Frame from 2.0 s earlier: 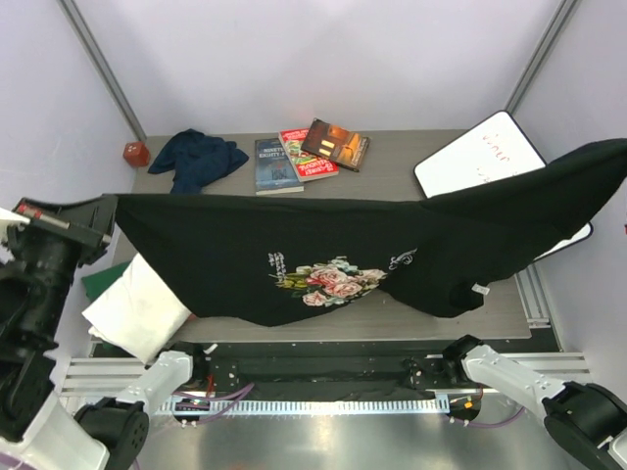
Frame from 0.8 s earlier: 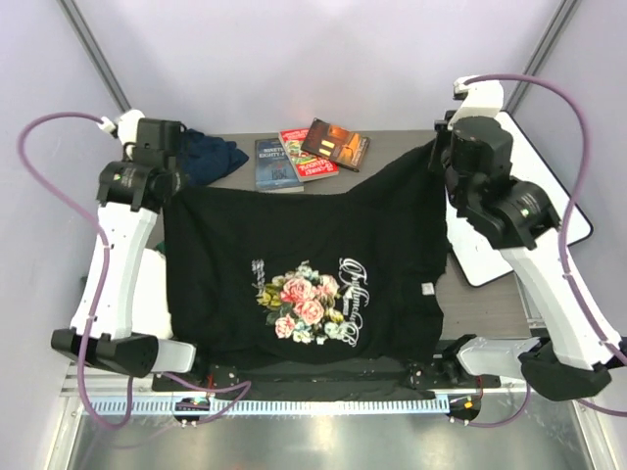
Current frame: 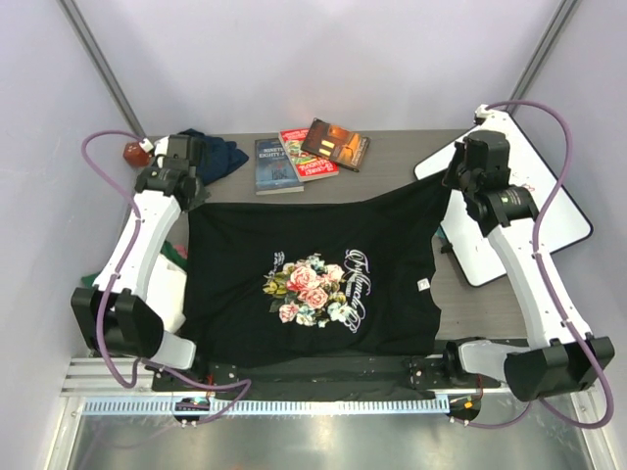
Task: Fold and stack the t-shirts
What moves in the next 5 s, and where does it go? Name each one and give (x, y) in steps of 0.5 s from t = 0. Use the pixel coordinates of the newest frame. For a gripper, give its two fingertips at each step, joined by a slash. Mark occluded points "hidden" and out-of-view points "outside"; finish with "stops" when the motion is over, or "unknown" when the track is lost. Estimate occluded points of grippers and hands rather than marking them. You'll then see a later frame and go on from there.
black floral t-shirt: (315, 276) (313, 276) (316, 269) (317, 266) (317, 267) (317, 270) (316, 277) (316, 280) (316, 286) stops
robot's left gripper: (192, 202)/(192, 202) (202, 193)/(202, 193) (207, 175)/(207, 175) (208, 190)/(208, 190) (206, 185)/(206, 185) (200, 196)/(200, 196) (197, 203)/(197, 203) (197, 208)/(197, 208) (198, 229)/(198, 229) (195, 232)/(195, 232) (201, 240)/(201, 240)
robot's right gripper: (454, 168)/(454, 168) (433, 171)/(433, 171) (426, 143)/(426, 143) (417, 148)/(417, 148) (421, 145)/(421, 145) (426, 157)/(426, 157) (431, 173)/(431, 173) (434, 183)/(434, 183) (433, 197)/(433, 197) (431, 221)/(431, 221) (427, 230)/(427, 230)

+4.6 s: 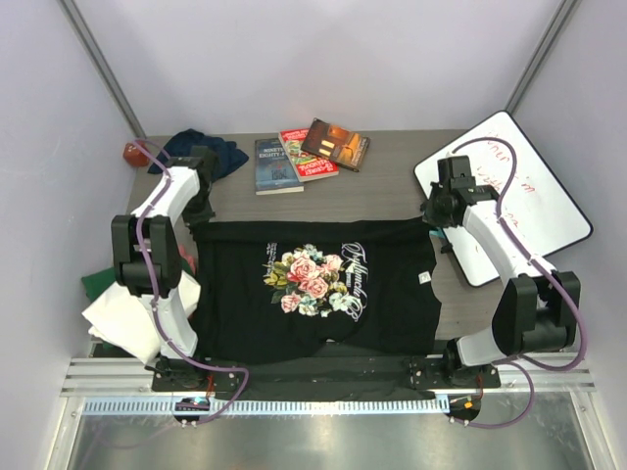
robot's left gripper: (195, 232)/(195, 232) (203, 241)/(203, 241) (202, 240)/(202, 240) (198, 239)/(198, 239) (197, 239)/(197, 239) (203, 248)/(204, 248) (193, 249)/(202, 248) (188, 248)/(197, 247) (213, 209)/(222, 208) (232, 232)/(238, 231) (237, 235)/(237, 235)
robot's right gripper: (429, 223)/(429, 223) (427, 230)/(427, 230) (431, 221)/(431, 221) (432, 219)/(432, 219) (433, 223)/(433, 223) (427, 243)/(427, 243) (425, 252)/(428, 253) (432, 241)/(436, 242) (414, 240)/(417, 242) (407, 238)/(410, 239) (400, 238)/(400, 238)

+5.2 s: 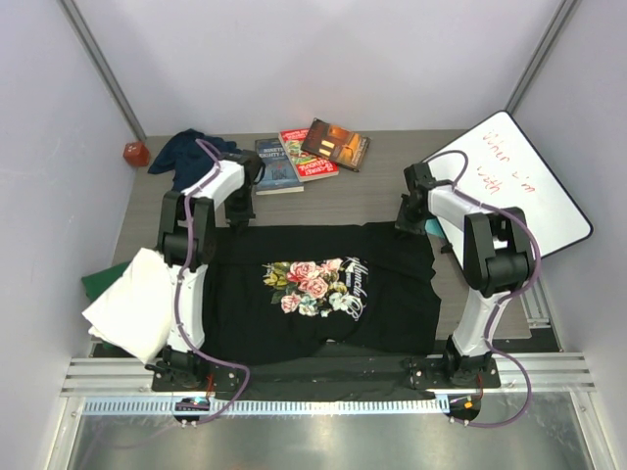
black floral t-shirt: (315, 291) (315, 286) (314, 268) (313, 257) stops
robot's left gripper: (237, 234)/(237, 234) (237, 229)/(237, 229) (238, 219)/(238, 219) (238, 202)/(238, 202) (236, 198)/(246, 195) (228, 182)/(239, 177) (227, 203)/(237, 199) (227, 213)/(237, 210) (229, 214)/(238, 211) (230, 217)/(239, 214) (231, 219)/(240, 216)
robot's right gripper: (400, 236)/(400, 236) (399, 231)/(399, 231) (395, 218)/(395, 218) (390, 198)/(390, 198) (388, 198)/(391, 199) (376, 190)/(381, 192) (367, 205)/(372, 207) (370, 209)/(372, 210) (373, 207)/(379, 209) (370, 204)/(380, 206) (373, 206)/(373, 206)

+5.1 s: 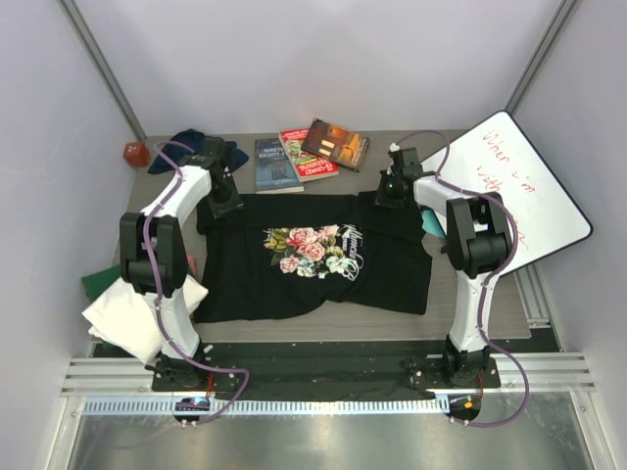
robot's right gripper: (373, 206)/(373, 206) (375, 200)/(376, 200) (367, 202)/(377, 205) (369, 206)/(369, 206) (370, 207)/(370, 207) (383, 211)/(390, 212) (395, 216)/(402, 218) (396, 218)/(396, 218) (395, 218)/(395, 218) (393, 208)/(393, 208) (383, 220)/(383, 220)

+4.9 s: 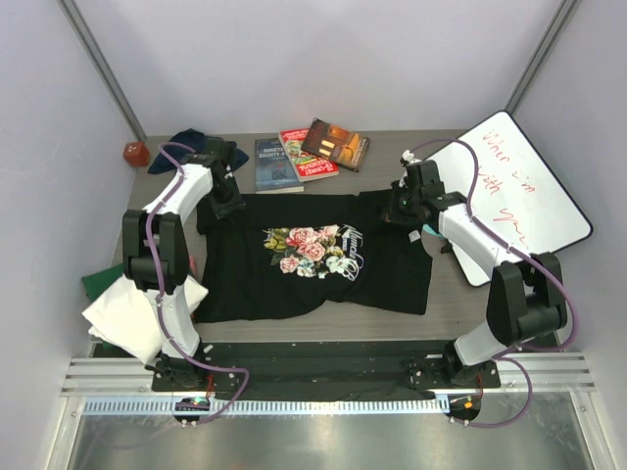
robot's right gripper: (383, 218)/(383, 218) (382, 254)/(382, 254) (381, 261)/(388, 262) (379, 233)/(386, 233) (376, 234)/(384, 234) (376, 237)/(376, 237) (370, 234)/(370, 234) (352, 241)/(353, 241) (336, 261)/(339, 261) (367, 241)/(372, 241) (385, 273)/(396, 275)

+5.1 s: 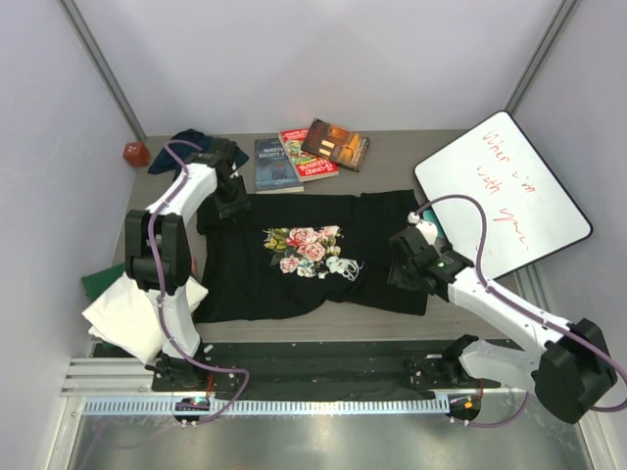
black floral t-shirt: (312, 254) (312, 254) (312, 254) (312, 254) (312, 254) (312, 254) (309, 252) (303, 249) (301, 248) stops
robot's right gripper: (392, 277)/(404, 280) (409, 294)/(426, 303) (425, 289)/(441, 302) (424, 291)/(440, 304) (419, 295)/(435, 308) (413, 302)/(416, 304) (402, 284)/(402, 284) (379, 238)/(379, 238) (364, 218)/(364, 218) (354, 200)/(366, 205) (388, 226)/(404, 230)

